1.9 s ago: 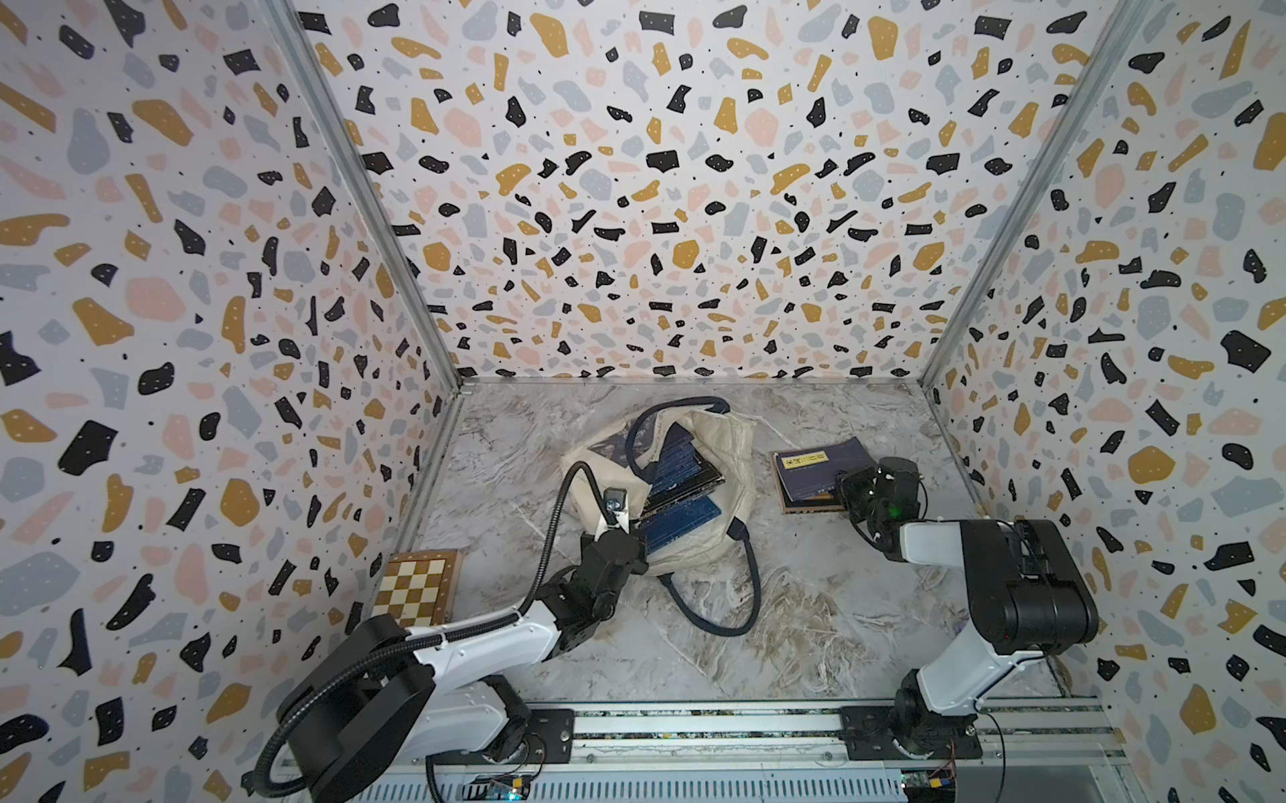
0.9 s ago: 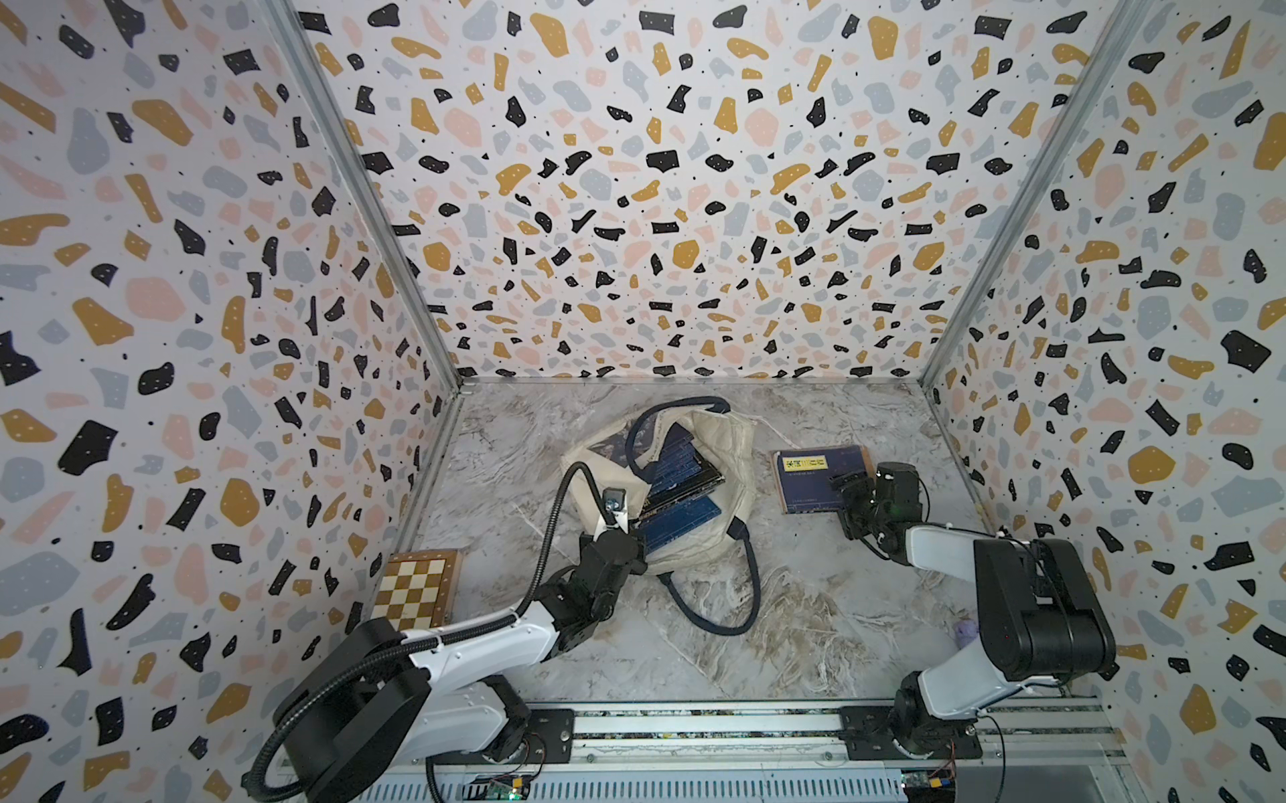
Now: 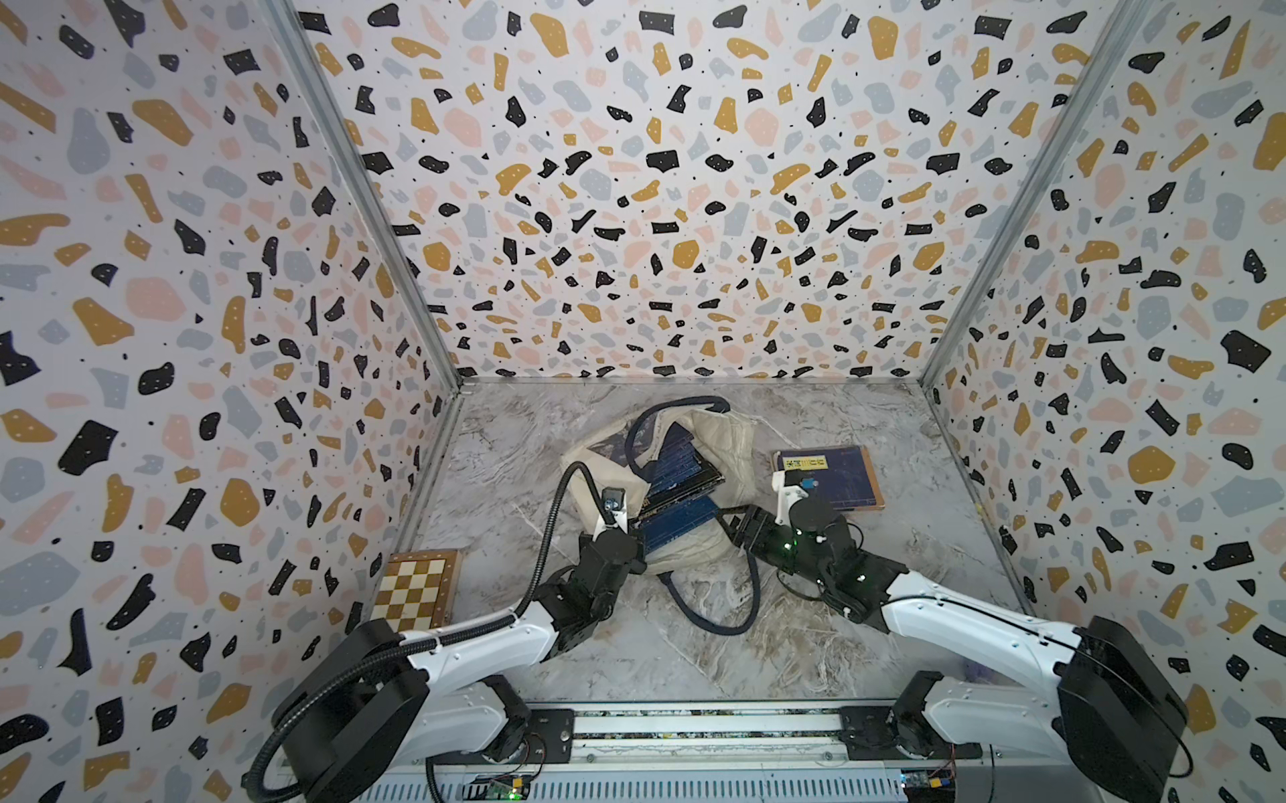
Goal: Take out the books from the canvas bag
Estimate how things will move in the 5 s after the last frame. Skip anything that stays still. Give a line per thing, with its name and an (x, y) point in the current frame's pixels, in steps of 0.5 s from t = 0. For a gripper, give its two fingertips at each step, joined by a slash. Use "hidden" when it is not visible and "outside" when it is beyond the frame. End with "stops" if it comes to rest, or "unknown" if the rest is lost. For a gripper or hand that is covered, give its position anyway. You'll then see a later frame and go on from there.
blue book with yellow label: (671, 514) (671, 514) (669, 514) (669, 512) (669, 510) (679, 516) (683, 514) (741, 475) (819, 431) (833, 457) (828, 471)
robot's right gripper: (719, 513)/(739, 526) (683, 535)/(703, 545) (675, 530)/(692, 540) (676, 520)/(688, 529) (679, 514)/(684, 518) (691, 518)/(695, 520) (697, 518)/(700, 520) (723, 494)/(726, 494) (845, 440)/(848, 442) (842, 464)/(843, 468) (841, 478)/(842, 481)

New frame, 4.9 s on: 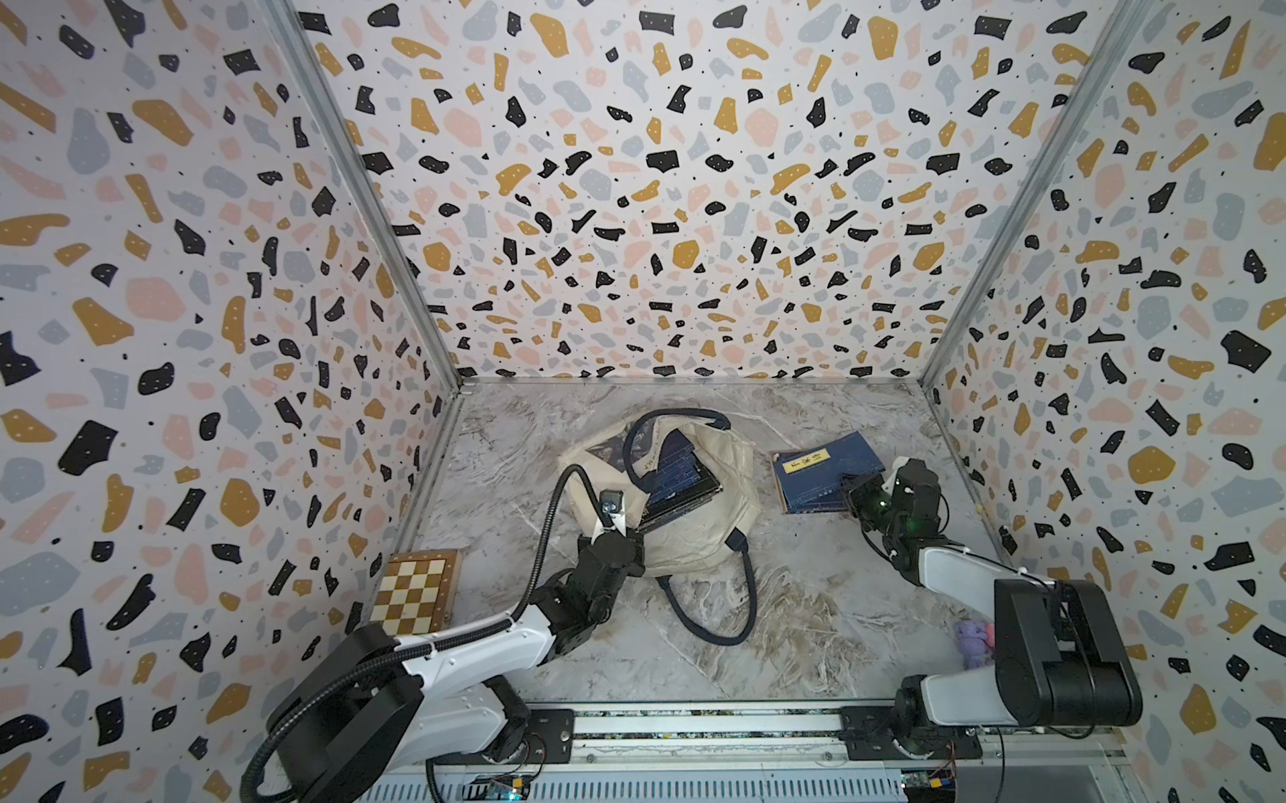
robot's right gripper: (840, 476)/(842, 479) (840, 486)/(841, 489) (834, 484)/(835, 489) (831, 481)/(837, 505) (828, 484)/(838, 510) (725, 502)/(743, 516) (662, 503)/(682, 513) (644, 482)/(663, 491) (656, 475)/(666, 480) (652, 468)/(670, 475) (646, 462)/(669, 471)

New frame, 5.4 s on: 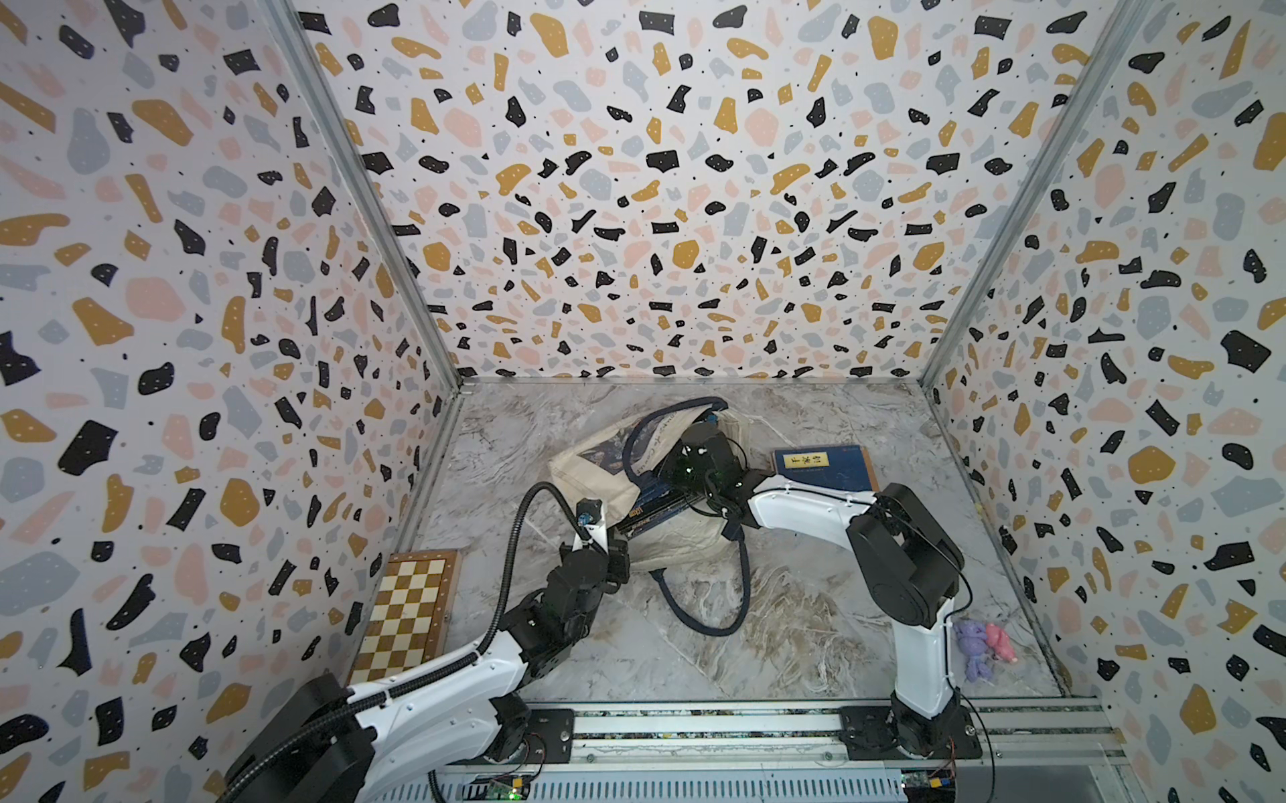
robot's left gripper: (613, 521)/(614, 521) (612, 522)/(614, 522) (612, 522)/(614, 522) (612, 521)/(614, 521) (614, 522)/(615, 522) (614, 522)/(615, 523) (611, 525)/(612, 526) (605, 538)/(607, 539) stops
robot's right gripper: (641, 452)/(664, 464) (645, 459)/(662, 469) (649, 475)/(672, 488) (639, 460)/(664, 475) (649, 466)/(661, 475) (650, 474)/(670, 485) (628, 460)/(653, 475) (638, 467)/(648, 475) (653, 498)/(674, 508) (654, 511)/(672, 521) (654, 502)/(664, 507)

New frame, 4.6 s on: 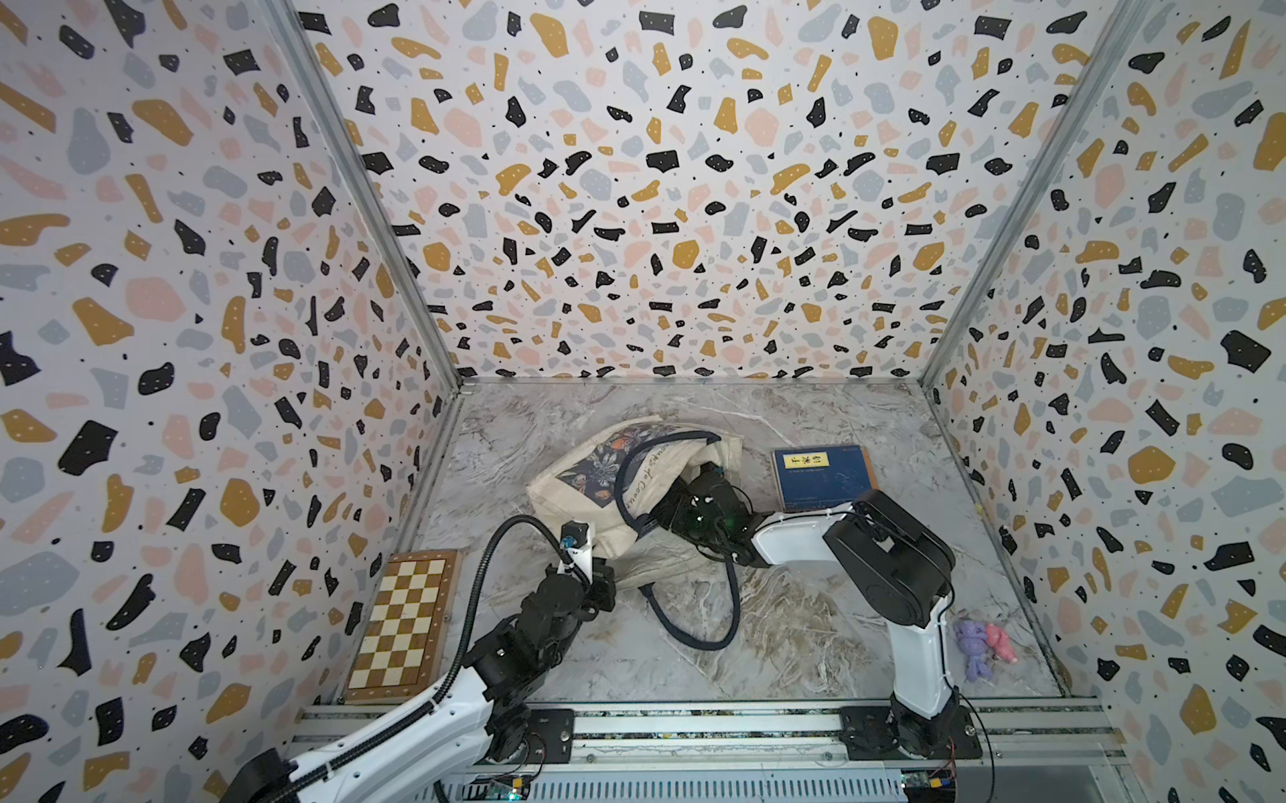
black book with orange lettering: (651, 508) hidden hidden hidden (652, 517) (657, 521) (663, 524) (689, 528) (780, 534) (842, 542) (851, 546)
robot's right gripper: (653, 509)/(670, 519) (654, 500)/(662, 504) (644, 495)/(659, 501) (651, 497)/(657, 500) (679, 494)/(684, 496) (672, 512)/(690, 520) (669, 536)/(675, 539) (703, 542)/(708, 543) (807, 520)/(812, 523) (839, 571)/(842, 576) (846, 574)/(847, 581)

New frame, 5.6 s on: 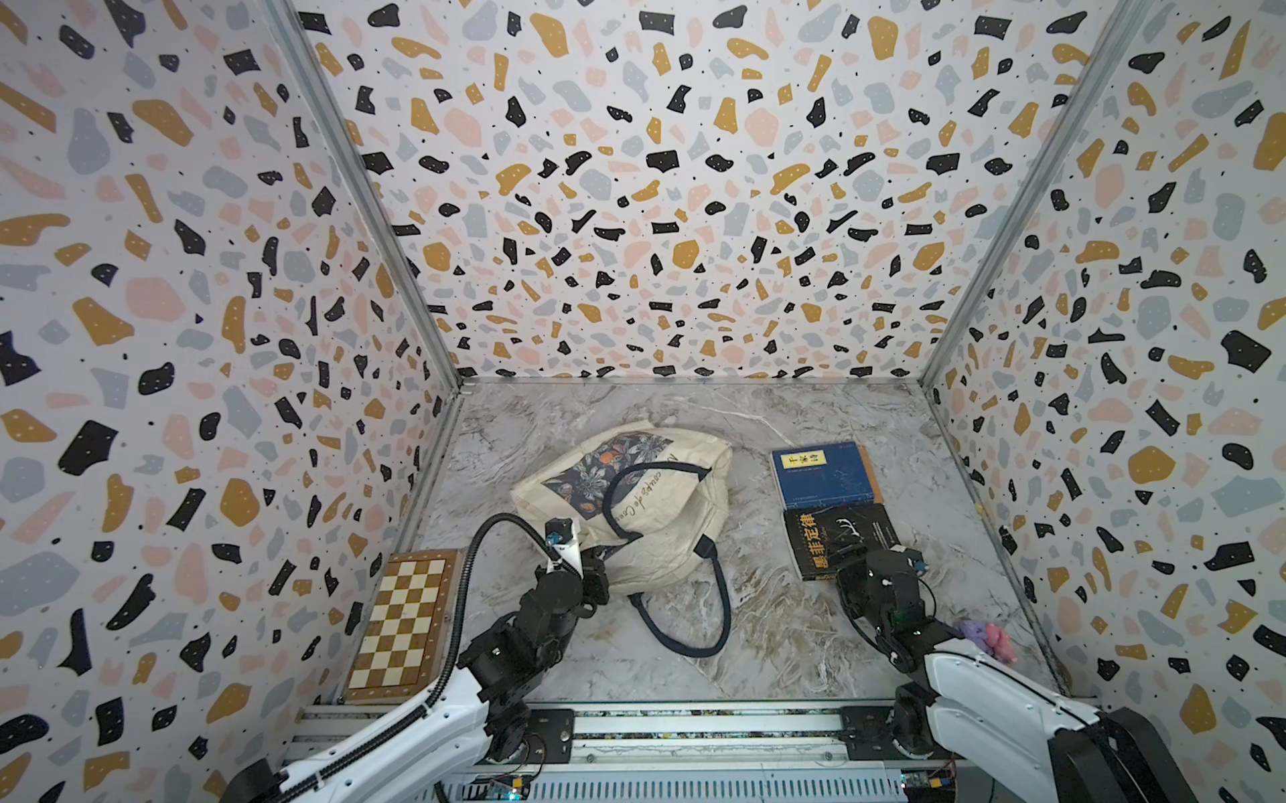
cream canvas bag with navy handles: (629, 508) (629, 508) (631, 514) (633, 523) (633, 524) (633, 524) (633, 524) (635, 527) stops
robot's left gripper: (593, 542)/(594, 542) (592, 542)/(593, 542) (563, 538)/(616, 539) (540, 521)/(598, 521) (621, 518)/(673, 545) (647, 528)/(678, 568) (632, 500)/(634, 501) (631, 475)/(632, 476) (639, 489)/(640, 490) stops
robot's right gripper: (828, 545)/(838, 577) (821, 548)/(841, 582) (768, 520)/(799, 539) (739, 532)/(770, 542) (765, 509)/(797, 518) (784, 508)/(815, 518) (774, 519)/(799, 523) (689, 579)/(713, 574) (655, 536)/(679, 542) (633, 513)/(654, 521) (634, 510)/(647, 513)

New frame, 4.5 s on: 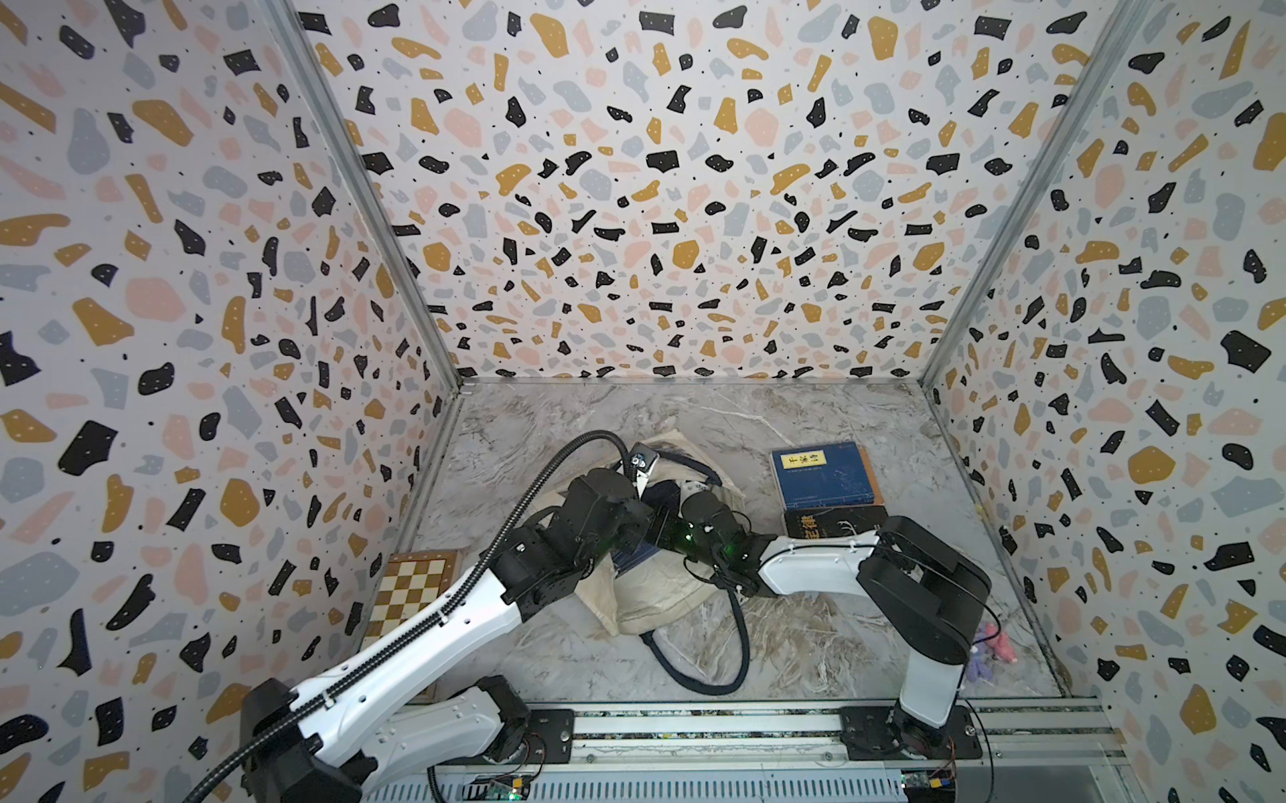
dark purple book with yellow label: (643, 518) (641, 516) (638, 516) (639, 515) (653, 512) (691, 503) (758, 490) (831, 490) (852, 528) (842, 542) (844, 540)
robot's left gripper: (637, 493)/(639, 494) (636, 494)/(637, 495) (635, 493)/(637, 494) (635, 488)/(636, 489) (622, 463)/(624, 464) (616, 459)/(618, 459) (616, 465)/(617, 466) stops
robot's right gripper: (633, 512)/(653, 519) (633, 509)/(647, 513) (625, 490)/(639, 494) (625, 485)/(628, 486) (656, 511)/(659, 511) (691, 502)/(694, 501) (765, 488)/(769, 487) (849, 489)/(851, 491) (861, 527)/(864, 530) (853, 547)/(855, 551) (857, 540)/(859, 546)

